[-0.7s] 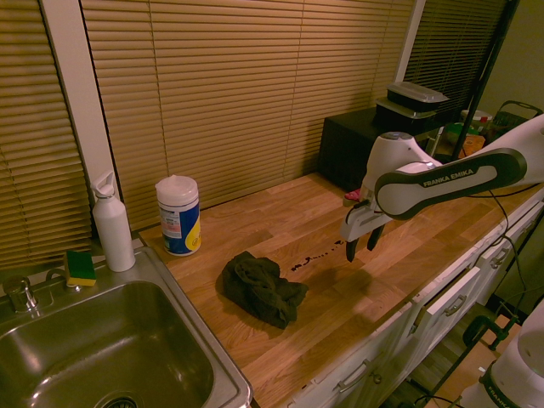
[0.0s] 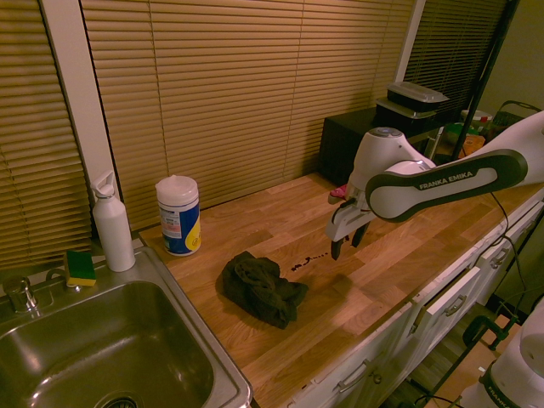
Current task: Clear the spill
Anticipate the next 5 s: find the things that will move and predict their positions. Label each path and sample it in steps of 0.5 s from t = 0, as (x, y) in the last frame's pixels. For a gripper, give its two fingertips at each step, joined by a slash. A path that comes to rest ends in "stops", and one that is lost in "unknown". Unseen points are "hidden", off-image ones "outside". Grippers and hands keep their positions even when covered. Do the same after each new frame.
dark green cloth: (264, 290) (264, 290) (264, 290) (264, 290) (264, 290) (265, 289) (271, 287) (276, 284) (286, 279) (305, 266) (325, 254)
gripper: (357, 244)/(338, 255) (325, 243)/(305, 256) (298, 249)/(276, 263) (276, 258)/(253, 272) (272, 270)/(248, 284) (273, 273)/(249, 287) (272, 276)/(256, 286) (275, 276)/(269, 279) (289, 266)/(284, 269) (309, 253)/(304, 256) (326, 243)/(321, 246)

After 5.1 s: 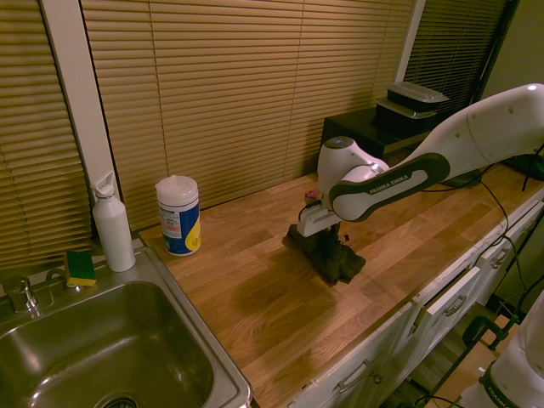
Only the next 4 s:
dark green cloth: (327, 252) (341, 246) (355, 240) (357, 240) (330, 255) (301, 268) (278, 276) (265, 281) (259, 284)
gripper: (329, 242)/(325, 244) (352, 233)/(347, 235) (370, 228)/(365, 229) (357, 232)/(353, 234) (330, 246)/(325, 249) (300, 257)/(294, 260) (274, 265)/(269, 269) (261, 269)/(255, 273) (257, 267)/(251, 272)

